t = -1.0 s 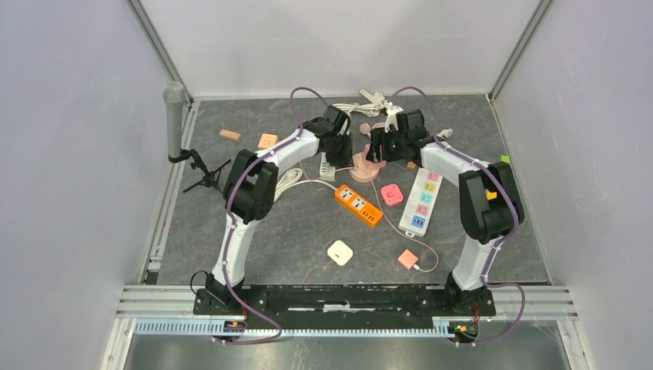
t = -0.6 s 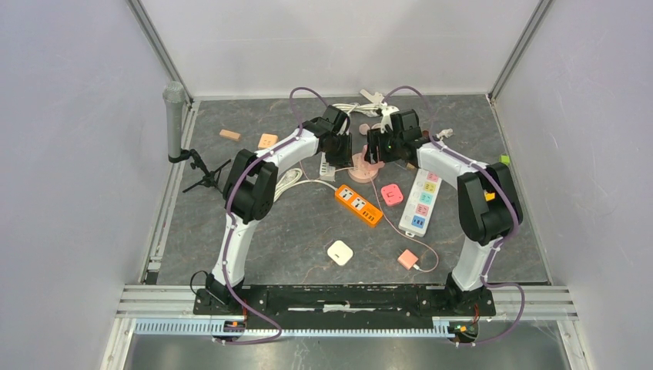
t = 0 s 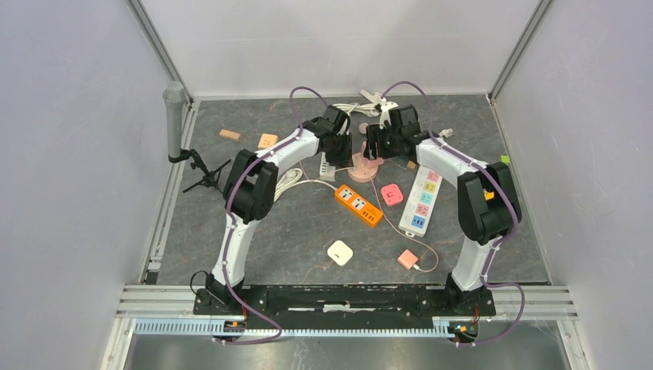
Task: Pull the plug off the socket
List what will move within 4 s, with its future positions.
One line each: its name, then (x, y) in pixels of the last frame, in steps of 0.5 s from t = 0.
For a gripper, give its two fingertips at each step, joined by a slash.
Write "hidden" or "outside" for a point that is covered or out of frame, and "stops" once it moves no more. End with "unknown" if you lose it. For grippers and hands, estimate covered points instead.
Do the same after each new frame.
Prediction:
pink cube plug adapter: (368, 156) (370, 143) (364, 146) (356, 156) (325, 210) (315, 215) (310, 206) stops
robot's left gripper: (346, 169)/(352, 168) (346, 168)/(352, 168) (337, 159)/(352, 158) (311, 115)/(339, 116) (292, 109)/(322, 111) (285, 117)/(316, 120) (282, 127)/(314, 130) (230, 142)/(264, 141) (186, 176)/(222, 171)
robot's right gripper: (364, 154)/(379, 151) (363, 152)/(379, 148) (388, 108)/(405, 107) (352, 162)/(364, 151) (321, 231)/(327, 215) (316, 231)/(327, 208) (337, 179)/(360, 158) (438, 147)/(478, 146) (547, 157)/(596, 172)

